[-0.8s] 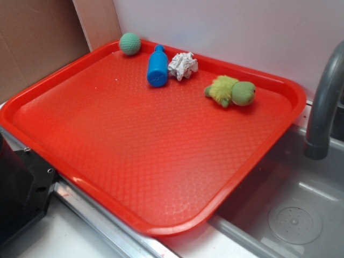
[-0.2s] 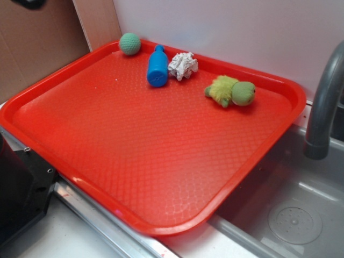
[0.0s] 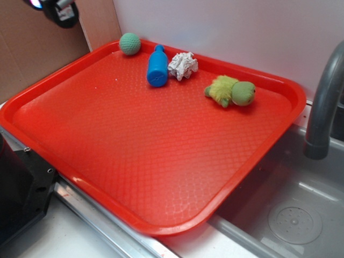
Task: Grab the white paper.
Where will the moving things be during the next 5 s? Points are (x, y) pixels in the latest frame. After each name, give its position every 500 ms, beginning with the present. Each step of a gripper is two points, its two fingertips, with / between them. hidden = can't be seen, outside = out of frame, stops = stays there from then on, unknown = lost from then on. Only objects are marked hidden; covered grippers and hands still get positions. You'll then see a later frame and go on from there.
crumpled white paper: (183, 66) (183, 66) (183, 66) (184, 66) (189, 63) (195, 61) (196, 64) (193, 65) (188, 65) (141, 34) hidden
blue plastic bottle: (157, 67) (157, 67) (157, 67) (157, 67) (152, 69) (148, 71) (158, 69) (159, 69) (152, 70) stops
robot's right gripper: (45, 9)/(68, 22) (113, 19)/(136, 26) (153, 46)/(178, 56) (158, 51)/(182, 63) (164, 53)/(188, 66) (183, 69)/(201, 86) (184, 67)/(204, 84) (186, 72)/(198, 82) (182, 77)/(189, 84) (141, 48)/(148, 53) outside

